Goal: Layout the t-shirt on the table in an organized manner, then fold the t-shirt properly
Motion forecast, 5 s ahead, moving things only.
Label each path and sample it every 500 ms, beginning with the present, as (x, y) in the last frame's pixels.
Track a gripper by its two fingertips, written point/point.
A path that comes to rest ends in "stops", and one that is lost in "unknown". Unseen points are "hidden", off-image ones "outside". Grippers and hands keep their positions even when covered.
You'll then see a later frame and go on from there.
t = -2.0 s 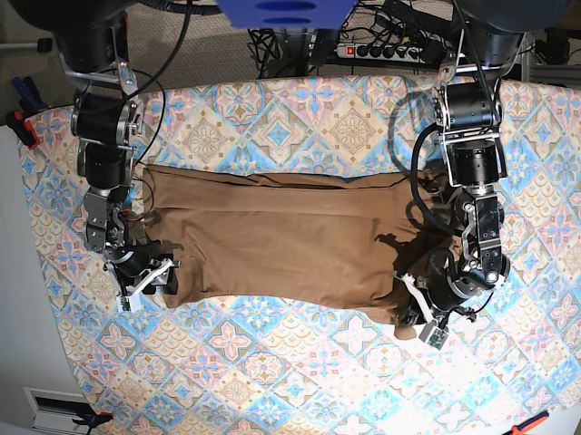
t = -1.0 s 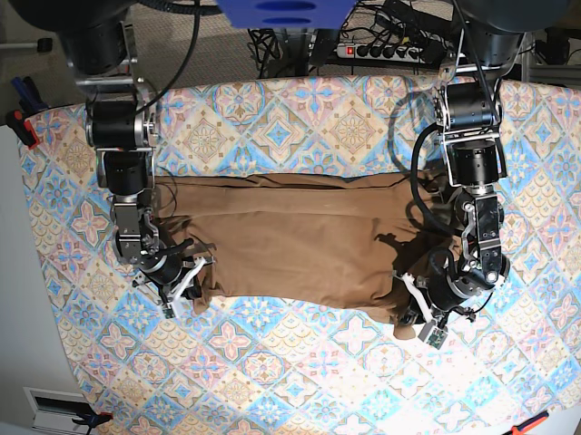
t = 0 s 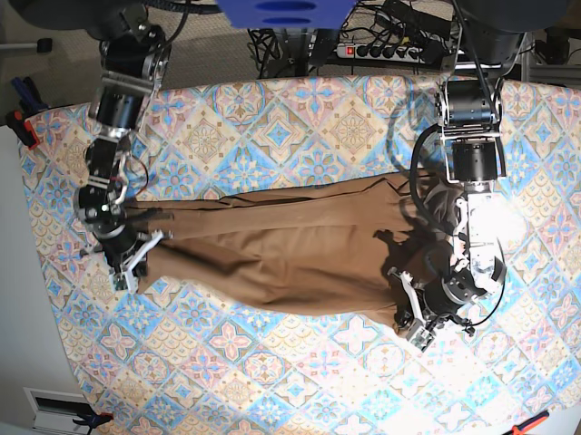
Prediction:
brown t-shirt: (304, 247) (296, 237) (291, 231) (288, 227) (285, 223) stops
robot's left gripper: (404, 325)/(403, 325) (408, 303)/(408, 303) (417, 286)/(417, 286) (412, 255)/(412, 255) (414, 248)/(404, 239) (413, 258)/(393, 243) (419, 277)/(394, 266) (421, 274)/(396, 263) (421, 274)/(396, 263) (435, 271)/(410, 261) (448, 266)/(423, 257)
robot's right gripper: (136, 266)/(135, 266) (122, 260)/(121, 260) (118, 247)/(117, 246) (112, 235)/(111, 234) (118, 228)/(117, 227) (118, 227)/(117, 227) (110, 235)/(90, 227) (101, 231)/(83, 216) (129, 209)/(117, 192) (149, 216)/(137, 200) (167, 221)/(155, 207)

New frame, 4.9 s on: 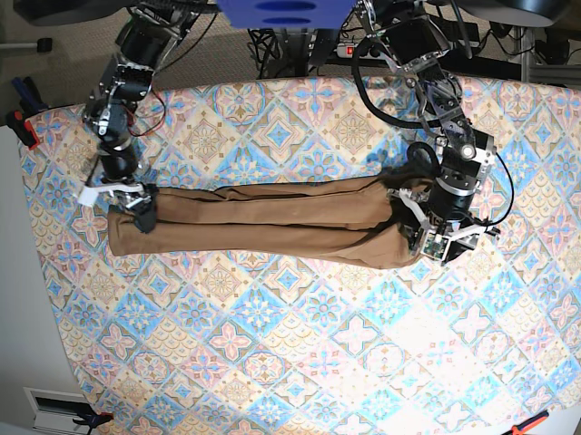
brown t-shirt: (282, 221) (289, 225) (280, 225) (236, 233) (254, 230) (272, 227) (283, 226) stops
robot's left gripper: (444, 267)/(419, 258) (457, 259)/(432, 251) (456, 260)/(432, 251) (456, 259)/(431, 250) (455, 259)/(430, 250) (454, 254)/(430, 245) (454, 253)/(429, 245) (437, 256)/(412, 248) (437, 233)/(402, 224) (423, 220)/(399, 220) (381, 230)/(357, 227)
robot's right gripper: (163, 220)/(150, 205) (171, 241)/(164, 232) (145, 231)/(144, 229) (98, 250)/(96, 249) (183, 245)/(180, 245) (203, 230)/(200, 231) (260, 201)/(241, 214) (252, 225)/(229, 238) (251, 211)/(228, 224) (250, 207)/(227, 220) (244, 204)/(221, 216)

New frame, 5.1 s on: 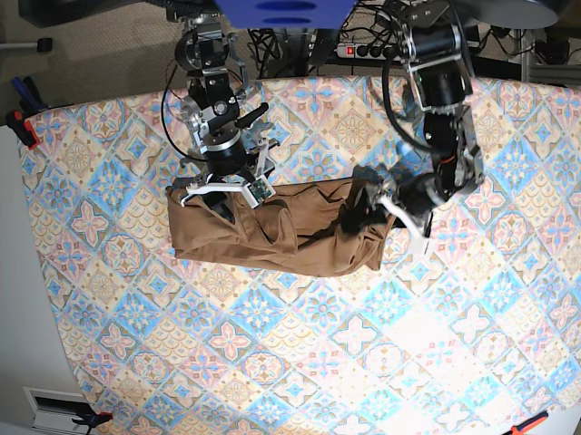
brown t-shirt: (281, 226) (276, 227) (308, 236) (306, 240) (281, 239) (256, 238) (242, 242) (233, 245) (222, 248) stops
robot's left gripper: (378, 235)/(355, 234) (359, 247)/(353, 247) (399, 258)/(396, 258) (320, 273)/(316, 271) (249, 261)/(245, 257) (228, 259)/(225, 255) (203, 252)/(200, 247) (168, 230)/(161, 200) (157, 244)/(151, 213) (186, 322)/(159, 297) (222, 343)/(205, 332)
robot's right gripper: (238, 203)/(216, 214) (237, 195)/(215, 207) (231, 193)/(209, 206) (232, 189)/(211, 202) (201, 189)/(179, 199) (206, 176)/(185, 187) (209, 176)/(187, 187) (211, 174)/(190, 184) (211, 181)/(189, 191) (212, 179)/(192, 189) (211, 174)/(191, 184)

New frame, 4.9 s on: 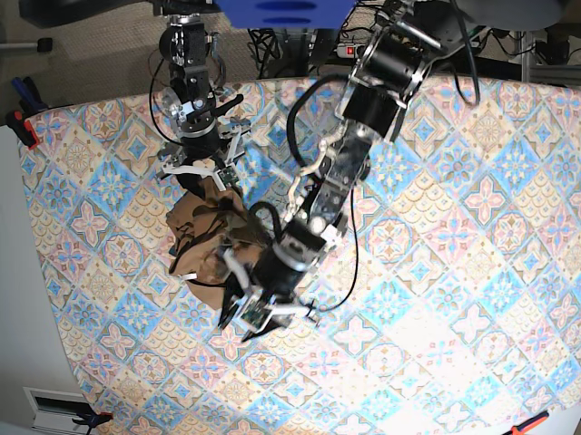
robot's left gripper: (233, 343)/(214, 331) (259, 329)/(242, 321) (220, 271)/(207, 260) (201, 275)/(188, 261) (244, 329)/(228, 318) (271, 307)/(257, 299) (259, 276)/(247, 266) (251, 282)/(239, 271) (257, 310)/(243, 297) (332, 317)/(316, 307) (353, 310)/(336, 301)
robot's right gripper: (211, 175)/(190, 185) (209, 175)/(188, 186) (208, 175)/(187, 186) (208, 176)/(187, 187) (208, 176)/(187, 187) (201, 183)/(179, 193) (194, 150)/(172, 160) (137, 197)/(112, 201) (153, 254)/(125, 256) (212, 245)/(186, 249) (207, 235)/(184, 239)

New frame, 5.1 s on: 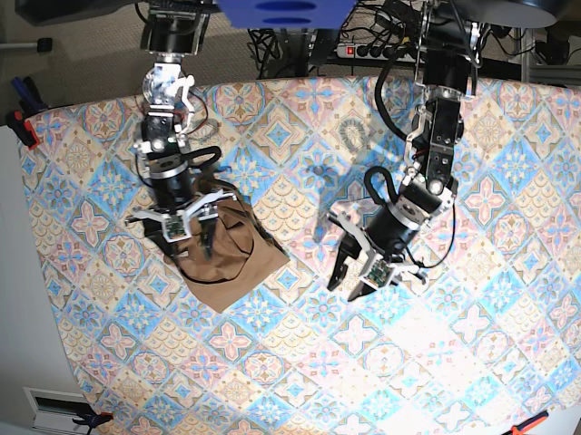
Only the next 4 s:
robot's left gripper: (351, 307)/(333, 297) (372, 262)/(372, 262) (385, 211)/(385, 211) (380, 167)/(380, 167) (379, 112)/(378, 112) (397, 71)/(397, 71) (403, 18)/(403, 18) (399, 7)/(399, 7) (418, 34)/(418, 34)
robot's right gripper: (198, 248)/(173, 252) (169, 197)/(143, 200) (123, 162)/(122, 162) (76, 112)/(76, 112) (79, 69)/(79, 69) (86, 39)/(86, 39) outside outside outside

